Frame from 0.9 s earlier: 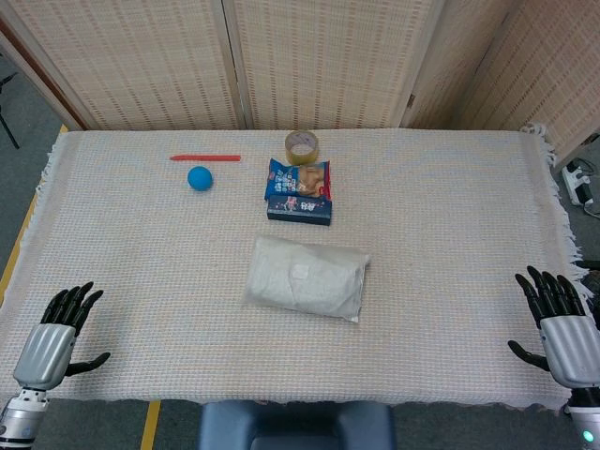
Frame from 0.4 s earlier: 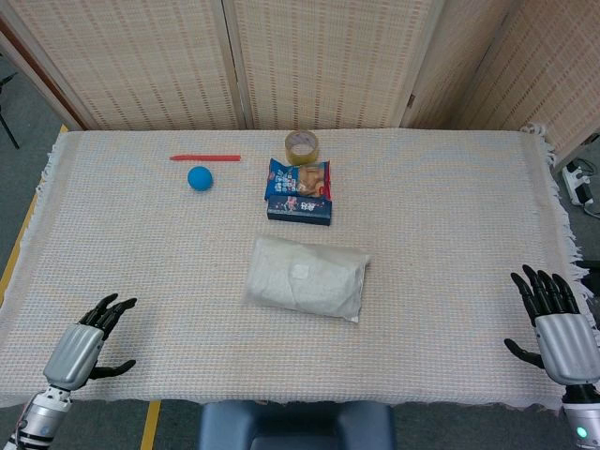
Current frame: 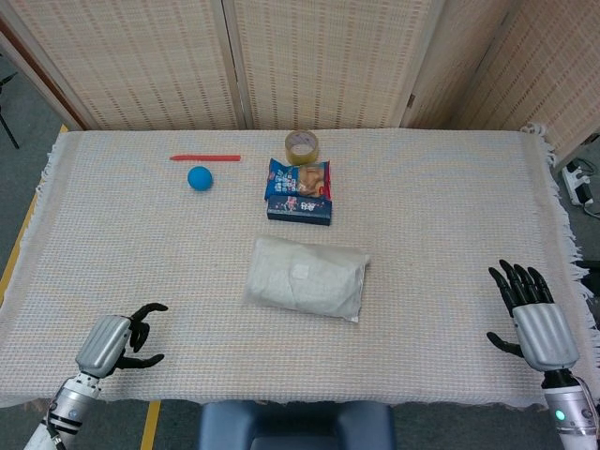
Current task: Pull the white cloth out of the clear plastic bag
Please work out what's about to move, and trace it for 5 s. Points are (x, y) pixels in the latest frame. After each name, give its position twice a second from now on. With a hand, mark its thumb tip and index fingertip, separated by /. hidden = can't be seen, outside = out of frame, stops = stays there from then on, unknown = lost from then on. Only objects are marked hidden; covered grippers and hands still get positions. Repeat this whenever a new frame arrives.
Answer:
left robot hand: (164, 356)/(168, 308) (198, 339)/(199, 319) (216, 320)/(215, 300) (231, 310)/(231, 296) (239, 305)/(233, 292) (243, 303)/(238, 296) (246, 298)/(242, 293) (247, 297)/(244, 292) (246, 299)/(243, 295) stops
right robot hand: (487, 334)/(489, 268) (481, 321)/(481, 255) (481, 311)/(482, 246) (485, 309)/(487, 246) (492, 312)/(495, 247) (492, 311)/(496, 247) (494, 311)/(497, 246) (492, 310)/(495, 246) (458, 301)/(457, 257) (415, 286)/(411, 263) (391, 274)/(387, 260)

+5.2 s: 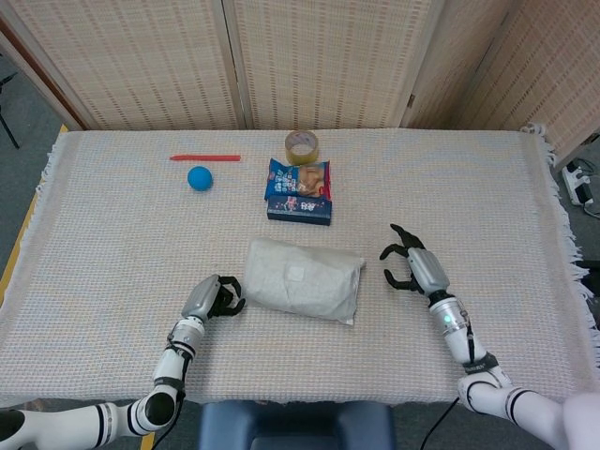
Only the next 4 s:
clear plastic bag: (302, 280) (301, 279) (299, 278) (295, 279) (280, 276) (257, 271) (245, 270) stops
white cloth: (303, 279) (302, 278) (301, 278) (309, 280) (352, 285) (399, 281) (425, 277) stops
left robot hand: (244, 300)/(240, 296) (243, 297)/(239, 293) (241, 295)/(237, 292) (236, 292)/(232, 289) (222, 287)/(218, 284) (198, 285)/(194, 282) (181, 293)/(174, 275) (179, 312)/(166, 258) (131, 347)/(124, 286)
right robot hand: (385, 270)/(381, 259) (361, 271)/(358, 255) (358, 268)/(357, 256) (370, 269)/(368, 259) (418, 266)/(414, 255) (467, 262)/(463, 251) (495, 269)/(493, 246) (495, 294)/(498, 239) (510, 336)/(516, 272)

